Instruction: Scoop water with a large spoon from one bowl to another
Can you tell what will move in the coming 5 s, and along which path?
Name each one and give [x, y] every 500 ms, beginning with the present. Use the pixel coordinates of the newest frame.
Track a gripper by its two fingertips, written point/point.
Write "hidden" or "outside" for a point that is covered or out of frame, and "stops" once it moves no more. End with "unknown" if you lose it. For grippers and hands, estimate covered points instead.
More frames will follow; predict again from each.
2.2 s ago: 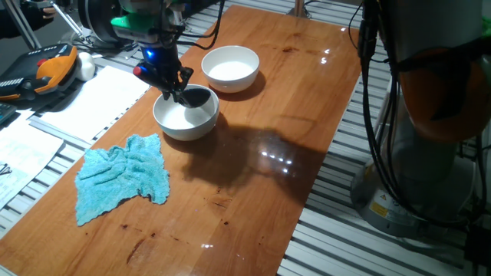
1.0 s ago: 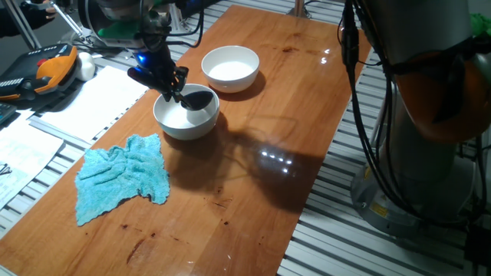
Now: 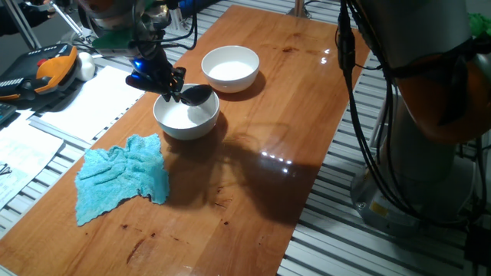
black ladle with red tip: [175, 90] [174, 90] [171, 94] [169, 97] [167, 97] [166, 97] [165, 97] stops
gripper: [169, 96]/[176, 97] [169, 96]/[176, 97] [166, 99]/[174, 99] [164, 103]/[172, 103] [163, 105]/[171, 104] [163, 106]/[171, 104] [163, 106]/[171, 104] [163, 106]/[171, 103] [164, 105]/[171, 101] [165, 101]/[173, 98] [166, 99]/[173, 95]

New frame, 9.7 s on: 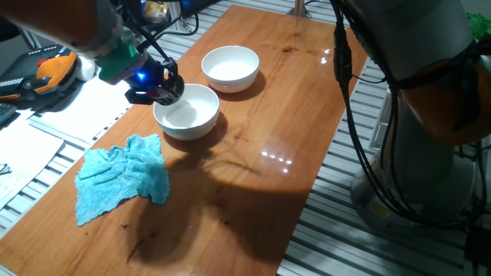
black ladle with red tip: [164, 91] [164, 91] [164, 91] [164, 91] [163, 91] [170, 92] [178, 93] stops
gripper: [167, 98]/[173, 93] [167, 98]/[173, 93] [167, 98]/[174, 93] [167, 98]/[173, 93] [167, 98]/[173, 93] [172, 99]/[178, 93] [183, 100]/[190, 94] [184, 98]/[189, 91] stops

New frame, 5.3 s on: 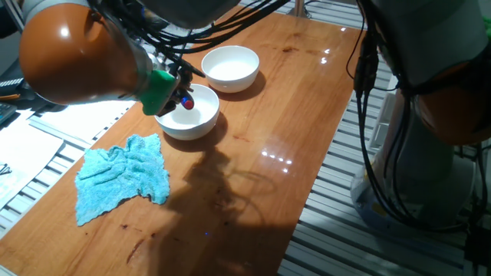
black ladle with red tip: [176, 91] [176, 91] [177, 92] [175, 90] [178, 87] [179, 79] [183, 70] [187, 59] [192, 51] [197, 47] [202, 46]
gripper: [183, 95]/[188, 88] [184, 95]/[188, 88] [184, 95]/[188, 87] [184, 95]/[188, 87] [184, 95]/[189, 88] [184, 87]/[190, 81] [183, 81]/[191, 77] [186, 69]/[194, 66] [190, 60]/[199, 59] [194, 56]/[202, 55] [197, 54]/[205, 55]

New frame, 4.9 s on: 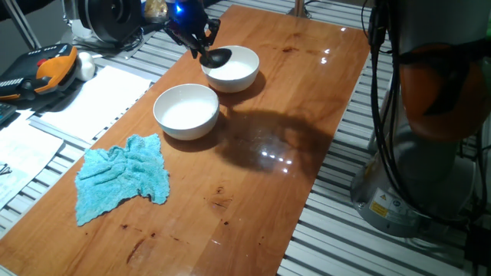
black ladle with red tip: [201, 46] [204, 45] [206, 48] [208, 49] [209, 53] [211, 57] [212, 59] [213, 62] [214, 64] stops
gripper: [196, 54]/[204, 55] [198, 54]/[205, 55] [198, 53]/[204, 55] [199, 54]/[205, 56] [199, 57]/[205, 60] [202, 61]/[207, 63] [203, 64]/[208, 67] [204, 67]/[209, 70] [204, 69]/[210, 72] [203, 71]/[208, 74] [202, 74]/[207, 77]

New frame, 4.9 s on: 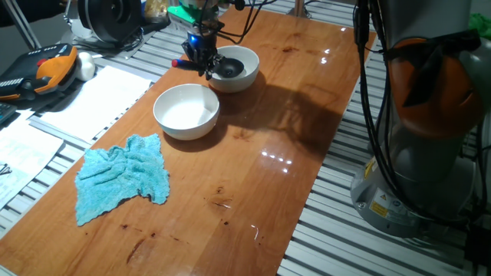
gripper: [202, 73]/[207, 76] [201, 75]/[207, 78] [201, 75]/[206, 78] [200, 76]/[206, 79] [199, 77]/[206, 81] [199, 75]/[207, 79] [200, 69]/[208, 73] [203, 66]/[204, 66] [196, 66]/[196, 66] [185, 64]/[185, 64] [182, 64]/[182, 64]

